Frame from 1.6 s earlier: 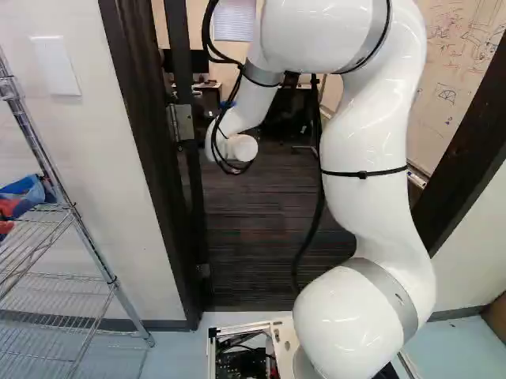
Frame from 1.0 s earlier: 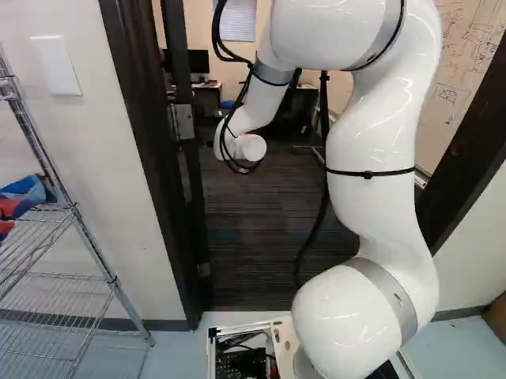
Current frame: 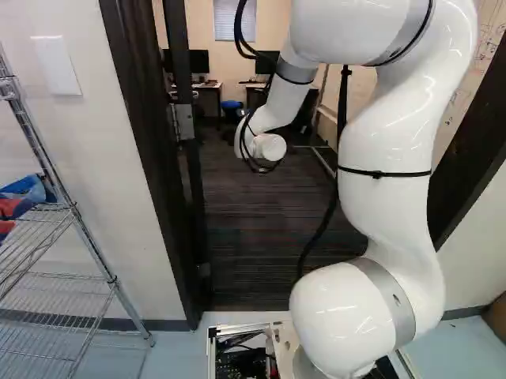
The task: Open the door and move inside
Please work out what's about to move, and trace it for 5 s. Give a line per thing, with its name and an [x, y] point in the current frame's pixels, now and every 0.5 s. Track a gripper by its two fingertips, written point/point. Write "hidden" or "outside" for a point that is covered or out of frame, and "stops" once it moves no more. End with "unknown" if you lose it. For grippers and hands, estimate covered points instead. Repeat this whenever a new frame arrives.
robot's right gripper: [234, 140]/[261, 140] [244, 141]/[272, 141] [255, 141]/[283, 142] [264, 143]/[292, 143] [271, 145]/[300, 144] [271, 145]/[300, 145] [269, 148]/[298, 148] [266, 155]/[297, 154] [263, 164]/[296, 162] [262, 170]/[296, 169] [262, 172]/[296, 170]

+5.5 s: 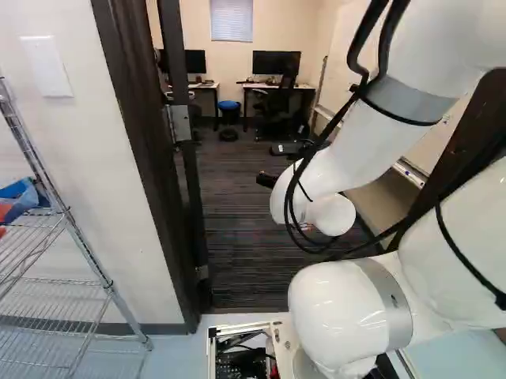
dark door with silver handle: [179, 135] [149, 147] [122, 160] [100, 177] [77, 193] [69, 204] [61, 214] [58, 216] [56, 217] [58, 215] [61, 214]

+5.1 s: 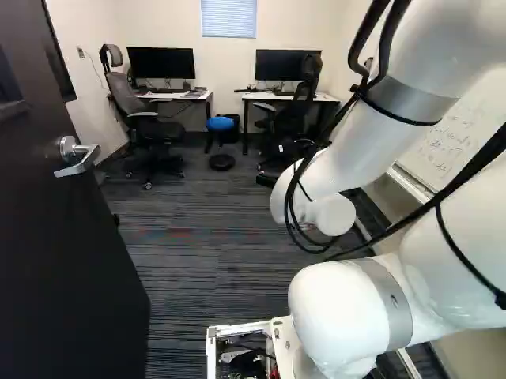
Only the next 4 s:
dark door with silver handle: [62, 213] [60, 223] [54, 259] [46, 312] [30, 349] hidden hidden hidden hidden

